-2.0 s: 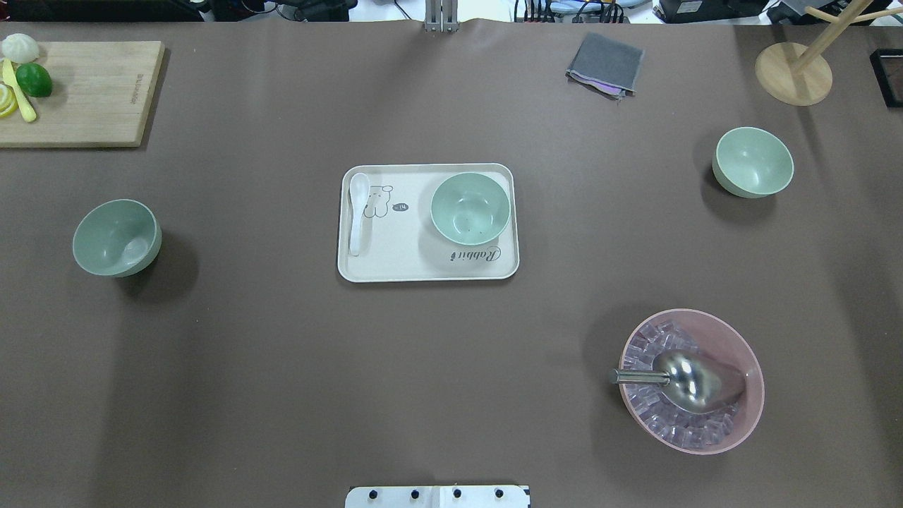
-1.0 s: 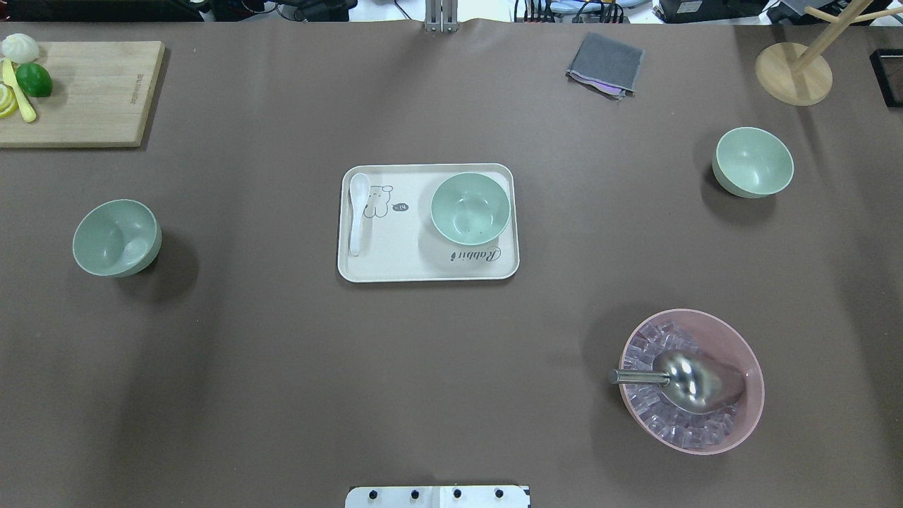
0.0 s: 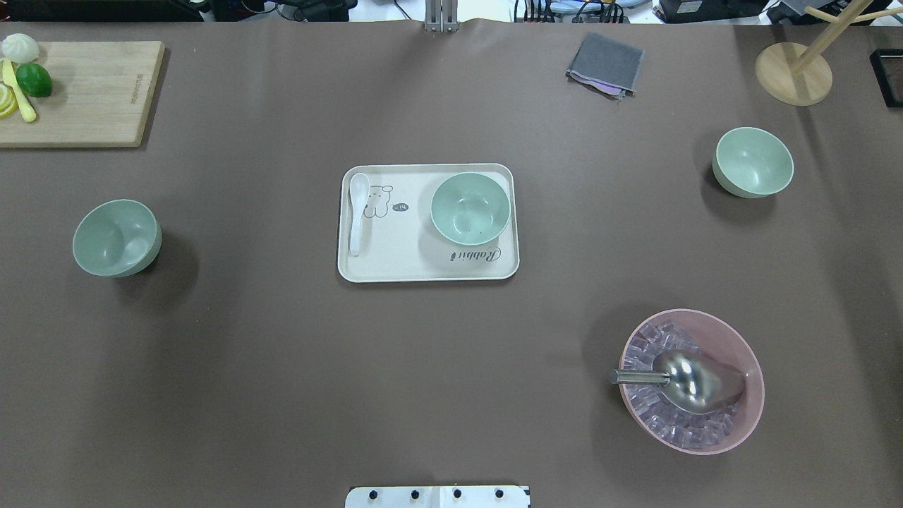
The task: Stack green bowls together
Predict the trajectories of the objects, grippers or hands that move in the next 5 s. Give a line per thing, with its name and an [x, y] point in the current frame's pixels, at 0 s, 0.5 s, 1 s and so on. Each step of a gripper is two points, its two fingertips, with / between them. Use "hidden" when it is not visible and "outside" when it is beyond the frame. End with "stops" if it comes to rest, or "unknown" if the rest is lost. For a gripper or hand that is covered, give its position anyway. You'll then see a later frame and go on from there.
green bowl: [117, 238] [117, 238] [117, 238] [117, 238] [120, 238] [129, 236] [172, 217] [276, 212] [373, 218] [435, 215] [462, 206]
robot's left gripper: outside outside/[19, 185] [34, 200]/[76, 213] [68, 222]/[94, 230] [80, 231]/[91, 234] [95, 227]/[97, 228] [139, 211]/[140, 212] [246, 206]/[248, 206] [340, 219]/[343, 219] [410, 209]/[412, 209] [430, 204]/[432, 204]
robot's right gripper: outside outside [902, 221]/outside stops

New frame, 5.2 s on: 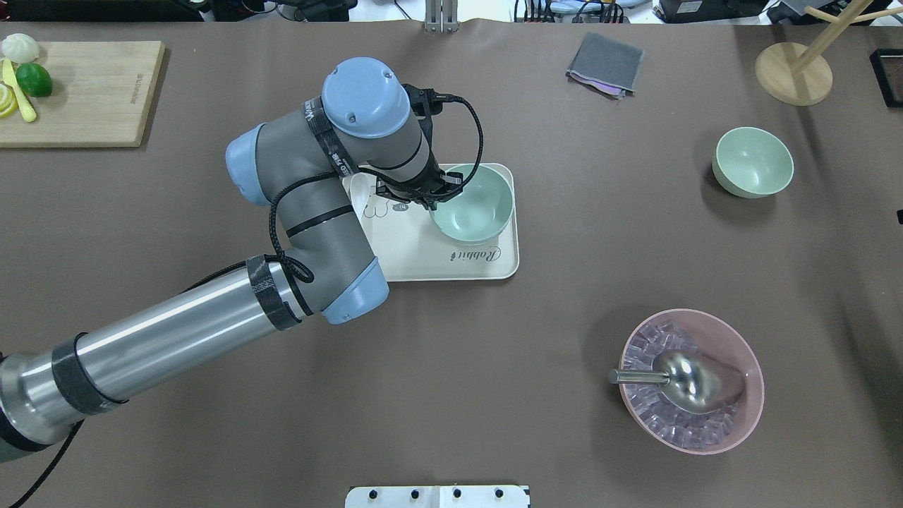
robot's left gripper: [431, 204]/[434, 204] [434, 202]/[436, 202] [435, 201]/[437, 201] [435, 203]/[437, 203] [435, 203]/[439, 203] [430, 202]/[450, 202] [414, 194]/[465, 193] [352, 183]/[405, 186] [179, 142]/[232, 159] [35, 139]/[87, 158] [17, 147]/[69, 166]
robot's right gripper: [901, 219]/outside [900, 218]/outside [900, 217]/outside [900, 217]/outside [900, 218]/outside [900, 218]/outside [901, 219]/outside [895, 218]/outside [857, 185]/outside [786, 157]/[833, 156] [765, 164]/[810, 163]

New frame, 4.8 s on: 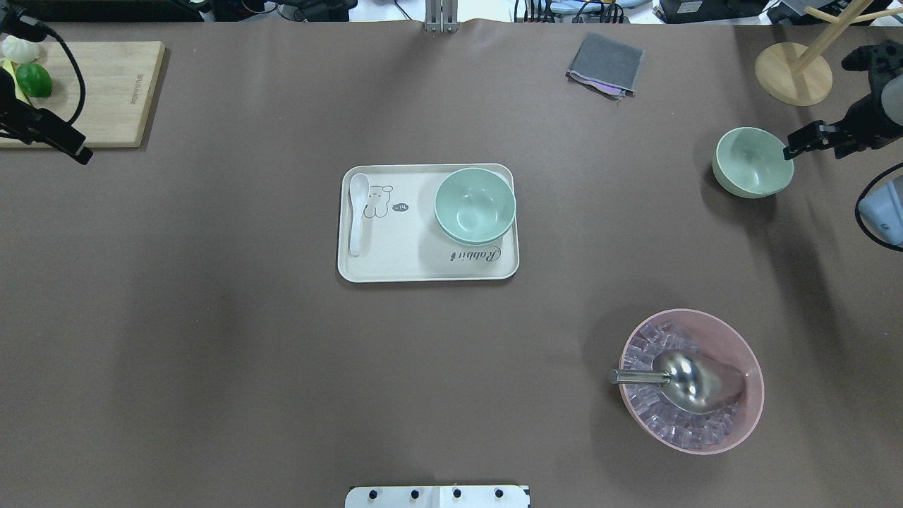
green bowl: [752, 162] [752, 162] [753, 165] [749, 164] [722, 146] [669, 134] [570, 138] [498, 150] [465, 174] [466, 191] [476, 198]
robot's left gripper: [20, 146]/[72, 164] [16, 148]/[68, 166] [16, 149]/[68, 167] [16, 150]/[68, 168] outside/[43, 174] outside outside outside stops
robot's right gripper: [767, 161]/[814, 160] [770, 168]/[807, 167] [780, 170]/[794, 170] [785, 169]/[787, 169] [764, 152]/[767, 152] [713, 138]/[715, 138] [593, 151]/[596, 152] [513, 180]/[516, 181] [497, 207]/[500, 208] [507, 215]/[510, 216] [514, 218]/[516, 219]

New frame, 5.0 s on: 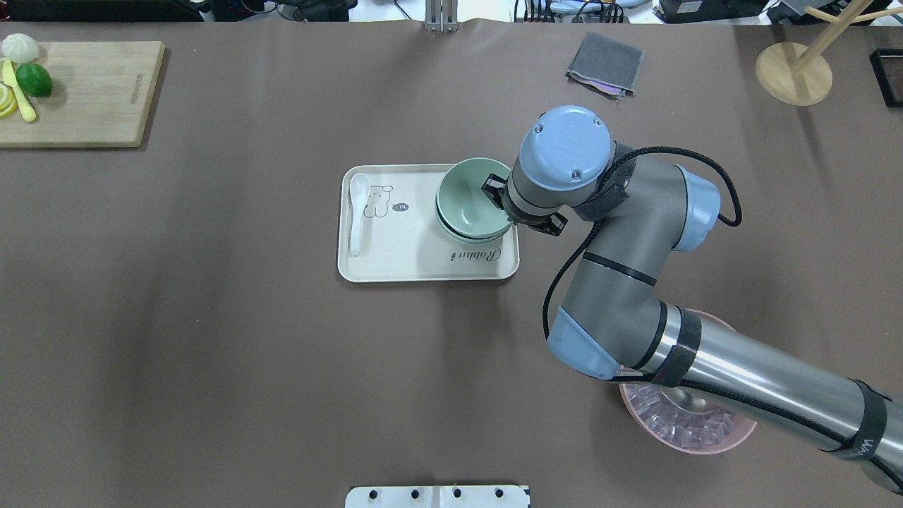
robot's right gripper: [514, 218]/[516, 219] [513, 218]/[515, 219] [511, 217]/[514, 218] [512, 218]/[514, 219] [510, 219]/[513, 220] [510, 220]/[512, 222] [506, 218]/[512, 220] [504, 187]/[545, 205] [591, 141]/[645, 155] [791, 137]/[851, 135] outside

